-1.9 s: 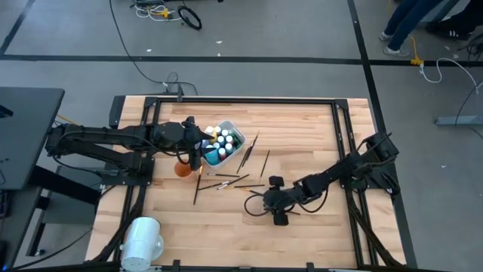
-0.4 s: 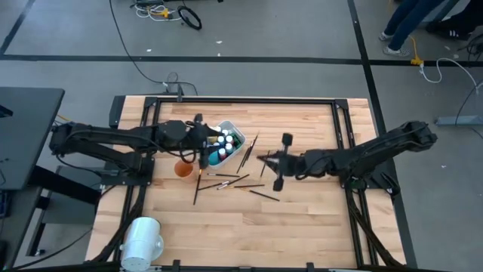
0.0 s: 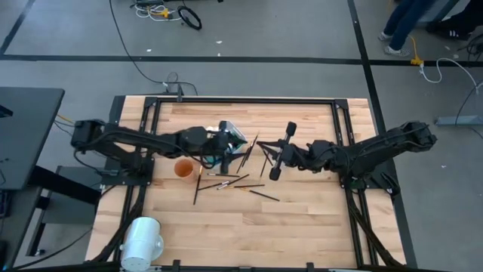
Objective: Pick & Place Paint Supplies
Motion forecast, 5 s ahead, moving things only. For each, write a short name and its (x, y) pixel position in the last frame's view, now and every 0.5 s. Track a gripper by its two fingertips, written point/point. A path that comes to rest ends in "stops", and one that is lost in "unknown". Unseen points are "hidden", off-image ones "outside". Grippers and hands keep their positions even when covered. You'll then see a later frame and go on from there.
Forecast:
thin black paintbrush: (266, 153) (264, 149) (259, 147) (253, 146) (242, 145) (210, 144) (189, 153) (188, 158) (186, 162) stops
robot's left gripper: (247, 143)/(247, 153) (256, 144)/(256, 154) (258, 139)/(259, 150) (258, 140)/(258, 143) (252, 139)/(252, 141) (212, 139)/(212, 140) (193, 150)/(193, 152) (191, 161)/(191, 162) (192, 162)/(191, 164) (192, 159)/(192, 162) (194, 153)/(194, 156)
robot's right gripper: (257, 142)/(257, 142) (257, 135)/(257, 135) (252, 137)/(252, 137) (250, 137)/(250, 137) (248, 141)/(250, 136) (249, 153)/(251, 144) (249, 153)/(251, 144) (249, 153)/(251, 144) (249, 153)/(251, 144) (252, 168)/(252, 159) (262, 184)/(260, 176)

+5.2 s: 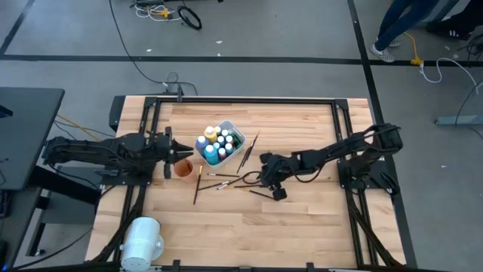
black paintbrush with gold ferrule: (260, 194) (260, 194) (260, 194) (260, 194) (260, 194) (260, 194) (258, 193) (253, 190) (246, 178) (242, 167) (241, 164)
robot's left gripper: (194, 150)/(194, 153) (193, 147)/(194, 151) (194, 149)/(194, 152) (195, 149)/(195, 153) (195, 149)/(195, 153) (195, 149)/(195, 153) (195, 149)/(195, 153) (195, 149)/(195, 153) (199, 153)/(199, 156) (214, 154)/(214, 159) (227, 154)/(226, 166)
robot's right gripper: (260, 187)/(258, 179) (250, 191)/(248, 183) (247, 200)/(247, 192) (249, 195)/(250, 188) (244, 193)/(245, 187) (248, 191)/(249, 185) (245, 188)/(246, 184) (241, 189)/(241, 189) (235, 180)/(235, 180) (233, 161)/(233, 161) (232, 160)/(232, 160)

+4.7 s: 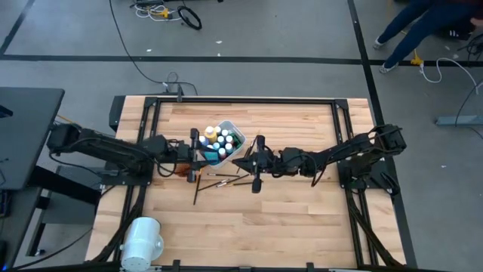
black paintbrush with gold ferrule: (241, 164) (241, 164) (241, 164) (241, 164) (236, 166) (202, 165) (183, 156) (184, 158) (185, 161) hidden hidden
robot's left gripper: (219, 152)/(218, 160) (234, 155)/(233, 166) (235, 158)/(234, 164) (235, 161)/(235, 162) (231, 157)/(231, 157) (201, 156)/(201, 157) (184, 148)/(185, 148) (190, 153)/(191, 153) (191, 153)/(192, 155) (203, 149)/(204, 152) (210, 160)/(210, 163)
robot's right gripper: (232, 161)/(232, 161) (233, 161)/(233, 161) (233, 161)/(233, 161) (233, 162)/(233, 161) (234, 161)/(235, 155) (234, 164)/(235, 157) (237, 177)/(237, 171) (237, 177)/(237, 171) (237, 177)/(237, 171) (241, 179)/(241, 173) (242, 183)/(242, 174)

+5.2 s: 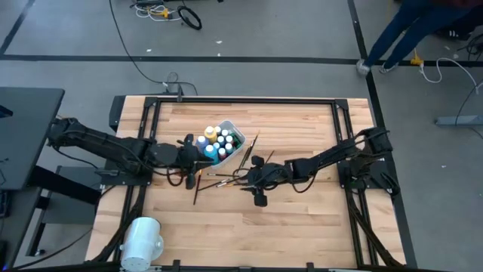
black paintbrush with gold ferrule: (244, 184) (244, 184) (244, 184) (244, 185) (245, 188) (247, 185) (248, 175) (249, 166) (248, 161) (246, 161) (235, 165)
robot's left gripper: (214, 161)/(214, 164) (213, 160)/(214, 163) (213, 160)/(214, 163) (213, 160)/(214, 163) (213, 160)/(214, 163) (213, 160)/(214, 164) (214, 158)/(214, 164) (227, 157)/(226, 167) (229, 158)/(229, 165) (229, 161)/(229, 162) (225, 164)/(225, 164)
robot's right gripper: (241, 188)/(241, 179) (238, 190)/(239, 183) (238, 191)/(238, 185) (235, 194)/(235, 190) (235, 194)/(235, 193) (232, 190)/(232, 190) (238, 177)/(238, 177) (236, 166)/(236, 165) (236, 162)/(236, 161) (236, 162)/(236, 161) (236, 164)/(237, 154)

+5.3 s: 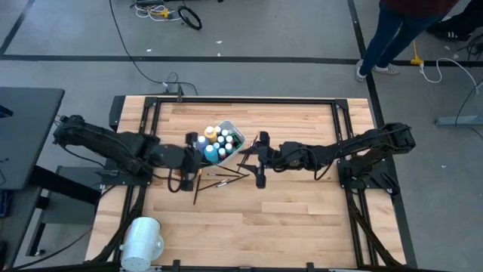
black paintbrush with gold ferrule: (225, 168) (185, 169) (177, 161) (177, 162) hidden hidden hidden hidden hidden hidden (180, 165)
robot's left gripper: (214, 164)/(214, 164) (174, 160)/(174, 160) (167, 154)/(167, 154) (176, 161)/(176, 161) (180, 166)/(180, 167) (182, 162)/(182, 166) (188, 155)/(189, 161) (194, 159)/(195, 164) (201, 157)/(202, 162) (207, 170)/(208, 175) (211, 172)/(211, 178)
robot's right gripper: (237, 164)/(238, 152) (237, 164)/(239, 153) (238, 165)/(239, 153) (238, 165)/(239, 154) (238, 165)/(239, 154) (240, 172)/(241, 162) stops

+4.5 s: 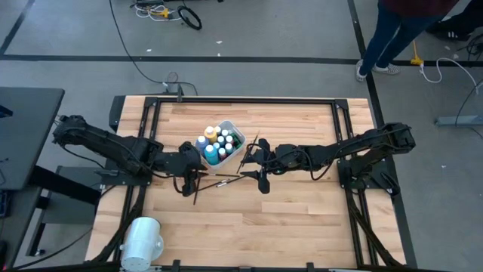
slender dark paintbrush: (265, 163) (265, 163) (265, 163) (265, 163) (265, 163) (264, 163) (264, 164) (263, 164) (255, 170) (242, 180) (229, 190)
robot's left gripper: (207, 170)/(208, 175) (211, 172)/(211, 178) (210, 170)/(211, 175) (212, 168)/(213, 173) (213, 168)/(214, 173) (212, 166)/(214, 171) (212, 163)/(214, 168) (212, 163)/(214, 168) (215, 166)/(216, 172) (216, 164)/(217, 172) (229, 164)/(229, 175)
robot's right gripper: (240, 173)/(241, 162) (238, 171)/(239, 160) (241, 164)/(242, 153) (257, 175)/(254, 164) (259, 180)/(254, 172) (259, 179)/(257, 175) (259, 183)/(256, 180) (256, 180)/(256, 180) (247, 175)/(247, 175) (236, 171)/(235, 171) (222, 166)/(222, 166)

